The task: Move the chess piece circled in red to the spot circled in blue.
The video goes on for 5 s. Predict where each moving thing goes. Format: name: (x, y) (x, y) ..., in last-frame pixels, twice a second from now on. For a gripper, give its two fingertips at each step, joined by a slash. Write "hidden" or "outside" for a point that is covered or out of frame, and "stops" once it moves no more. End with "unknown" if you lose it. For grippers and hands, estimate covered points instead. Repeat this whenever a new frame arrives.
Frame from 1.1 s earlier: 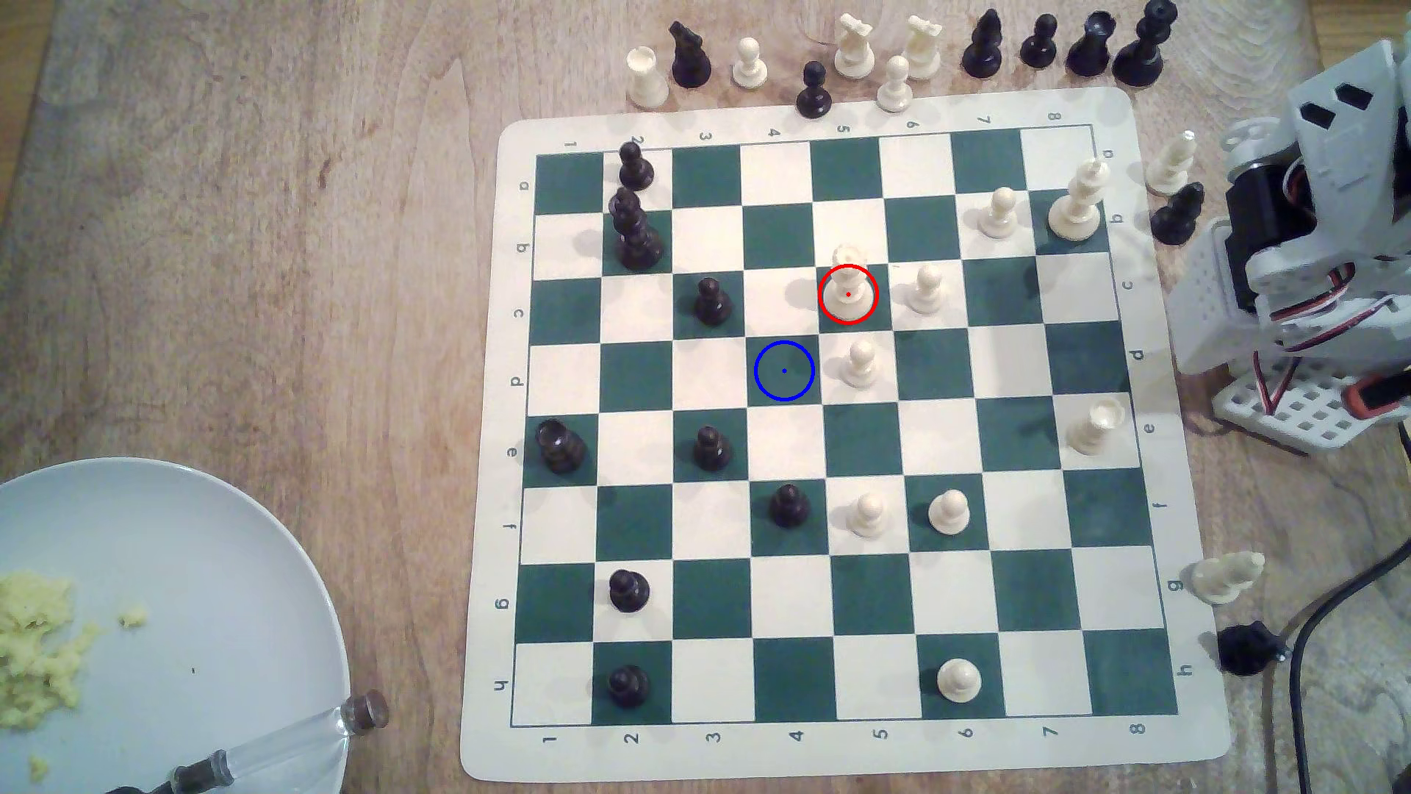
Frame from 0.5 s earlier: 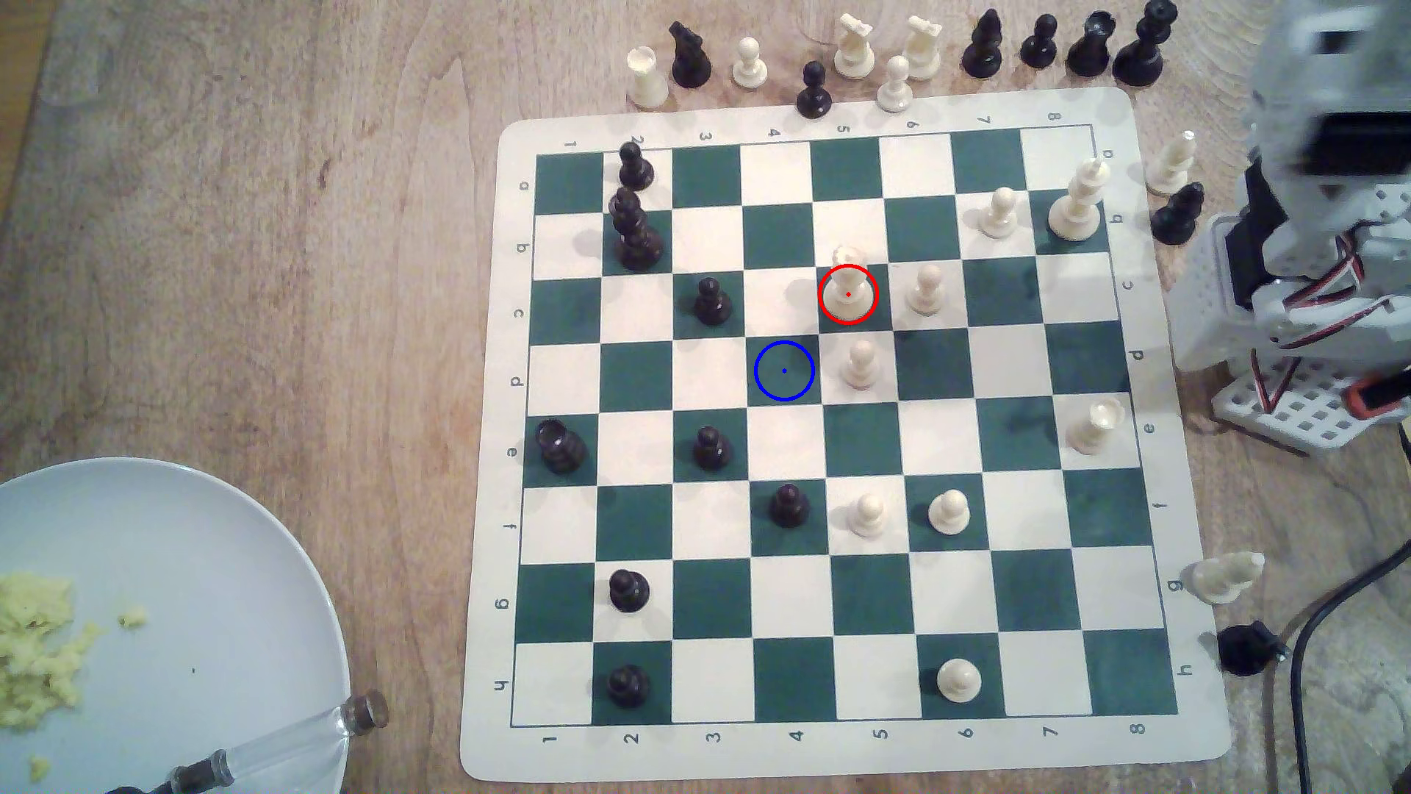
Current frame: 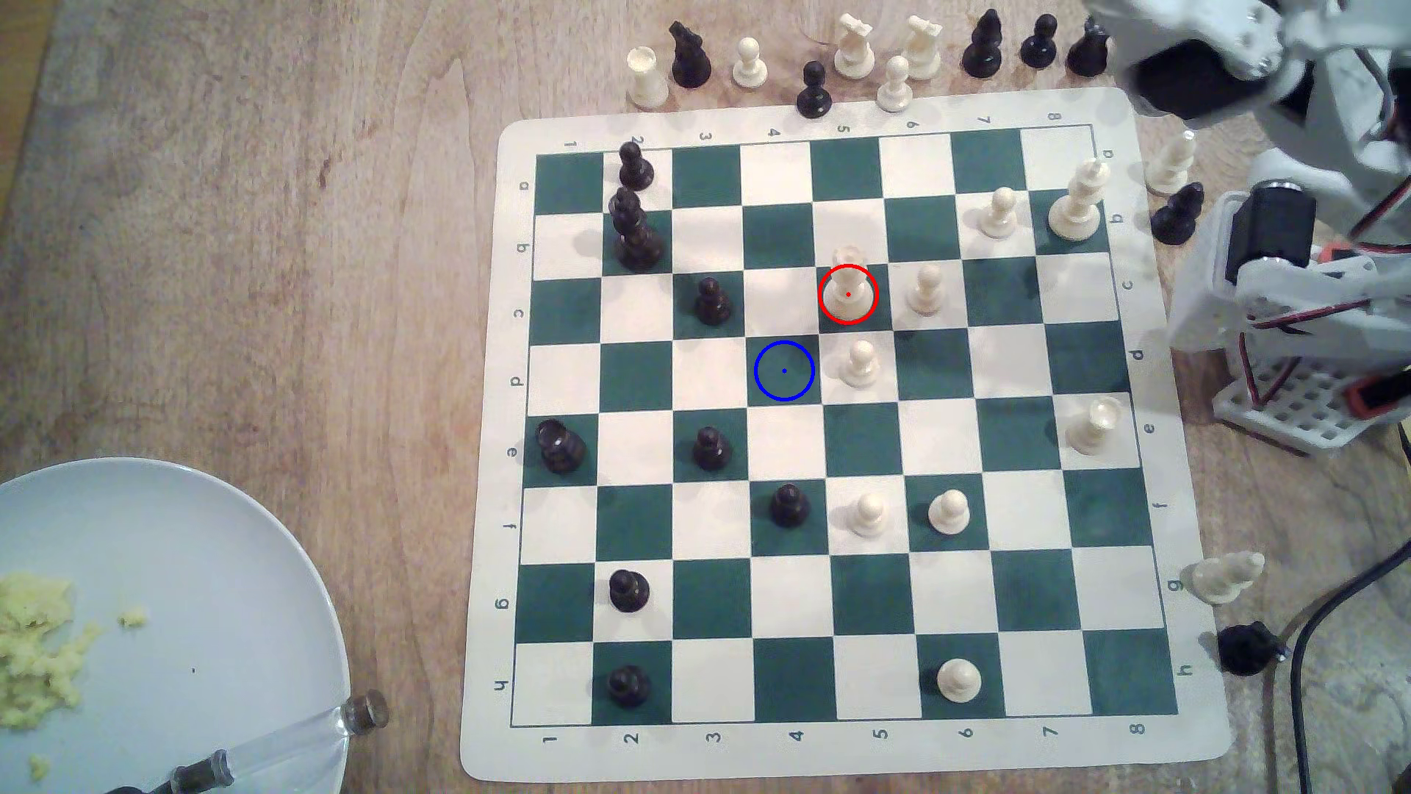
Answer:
tall white chess piece: (849, 282) (849, 282) (849, 282) (849, 282) (849, 282) (849, 282) (849, 282) (849, 282) (849, 282) (849, 278) (821, 310)
gripper: outside (880, 120)/(882, 100) (848, 216)/(853, 171) (853, 274)/(858, 229) (839, 275)/(847, 232) (839, 281)/(846, 241) (820, 286)/(826, 251) (831, 295)/(835, 261) (833, 288)/(836, 266) (834, 293)/(836, 277) (813, 300)/(814, 284)

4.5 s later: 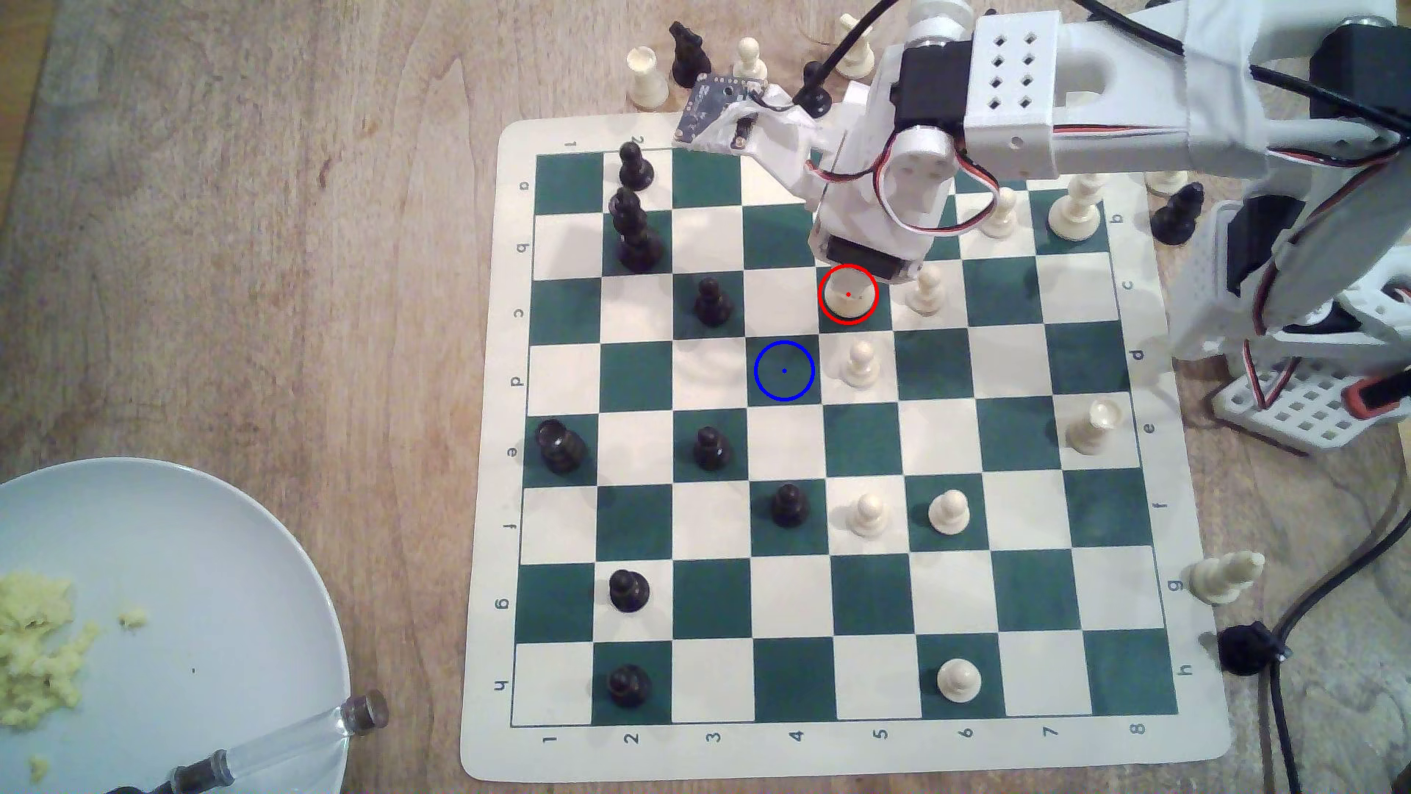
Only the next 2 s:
tall white chess piece: (849, 278) (821, 310) (794, 342) (774, 367) (780, 364)
gripper: (834, 293)/(836, 277) (813, 300)/(814, 284) (766, 378)/(764, 362) (762, 395)/(761, 381) (776, 383)/(775, 368)

